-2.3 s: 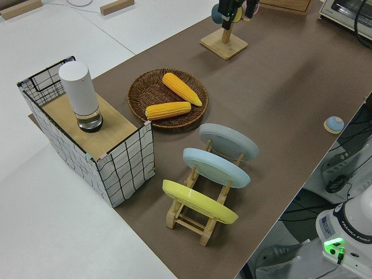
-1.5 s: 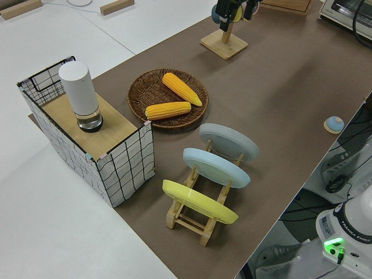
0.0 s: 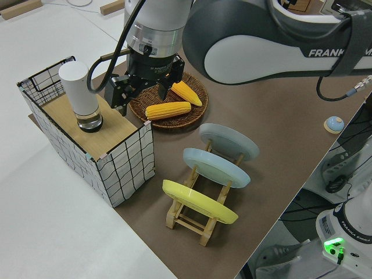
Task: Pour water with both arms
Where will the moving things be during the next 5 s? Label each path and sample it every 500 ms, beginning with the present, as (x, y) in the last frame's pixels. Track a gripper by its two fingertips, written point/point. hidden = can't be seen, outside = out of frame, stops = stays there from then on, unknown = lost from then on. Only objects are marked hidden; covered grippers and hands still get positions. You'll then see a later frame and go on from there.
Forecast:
clear bottle with white sleeve: (82, 96) (82, 96) (82, 96) (82, 96) (82, 96) (82, 96) (80, 85) (86, 66) (109, 35) (147, 31) (184, 27)
pink mug: (249, 4) (249, 4) (249, 4) (248, 3) (248, 2) (248, 1) hidden hidden hidden hidden (278, 45)
robot's left gripper: (160, 97)/(124, 113) (124, 102)/(88, 120) (108, 90)/(74, 108) (99, 91)/(67, 110) (96, 90)/(67, 109) (91, 93)/(71, 106) (87, 85)/(67, 99) (92, 64)/(71, 80) (119, 29)/(100, 43) (159, 21)/(143, 35) (192, 24)/(180, 36)
robot's right gripper: (290, 4)/(283, 9) (269, 6)/(261, 14) outside/(253, 4) outside outside outside outside outside outside (302, 10)/(302, 10) (287, 41)/(286, 41)

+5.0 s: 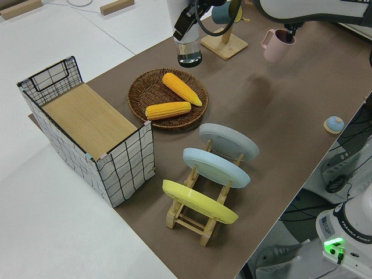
clear bottle with white sleeve: (184, 27) (207, 38) (230, 48) (251, 56) (259, 56) (268, 56) (278, 59) (290, 66) (288, 72) (283, 77) (278, 82)
pink mug: (278, 45) (269, 60) (260, 76) (253, 88) stops
robot's left gripper: (192, 24)/(180, 36) (219, 36)/(208, 48) (242, 50)/(233, 60) (253, 56)/(244, 65) (255, 58)/(245, 68) (266, 55)/(256, 65) (284, 57)/(274, 66) (294, 65)/(284, 74) (292, 77)/(282, 86) (285, 78)/(276, 87) (281, 82)/(272, 90)
robot's right gripper: (287, 41)/(286, 41) (274, 68)/(273, 68) (269, 79)/(268, 79) (267, 81)/(261, 81) (271, 63)/(254, 61) (304, 9)/(288, 7) outside outside outside outside outside

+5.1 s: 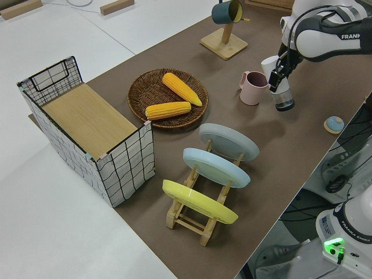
clear bottle with white sleeve: (277, 83) (276, 84) (275, 85) (276, 85) (278, 85) (279, 83) (280, 81) (280, 80) (279, 79) (278, 78) (254, 64)
robot's left gripper: (282, 82)/(273, 91) (281, 83)/(272, 90) (279, 85)/(270, 92) (282, 85)/(272, 92) (282, 83)/(273, 91) (283, 84)/(273, 91) (284, 80)/(275, 87) (285, 77)/(275, 84) (283, 77)/(274, 86) (282, 76)/(273, 85) (263, 73)/(254, 83)

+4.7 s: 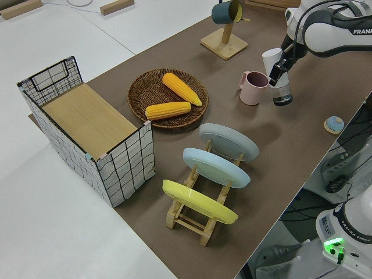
clear bottle with white sleeve: (277, 77) (243, 57) (208, 38) (158, 35) (106, 35) (94, 54) (89, 77) (87, 88) (86, 94) (86, 100) (87, 100)
robot's left gripper: (280, 76)/(271, 85) (251, 66)/(242, 77) (212, 36)/(201, 46) (155, 21)/(141, 31) (109, 32)/(91, 44) (89, 52)/(67, 66) (97, 76)/(76, 90) (95, 91)/(75, 105) (96, 93)/(73, 109) (98, 90)/(67, 112) (112, 100)/(80, 122)

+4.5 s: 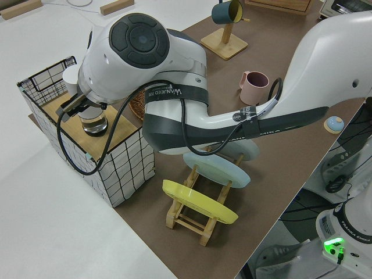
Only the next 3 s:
robot's left gripper: (99, 91)/(68, 112) (113, 100)/(81, 123) (138, 95)/(106, 117) (182, 59)/(154, 79) (207, 42)/(185, 58) (215, 35)/(193, 50) (226, 29)/(206, 43)

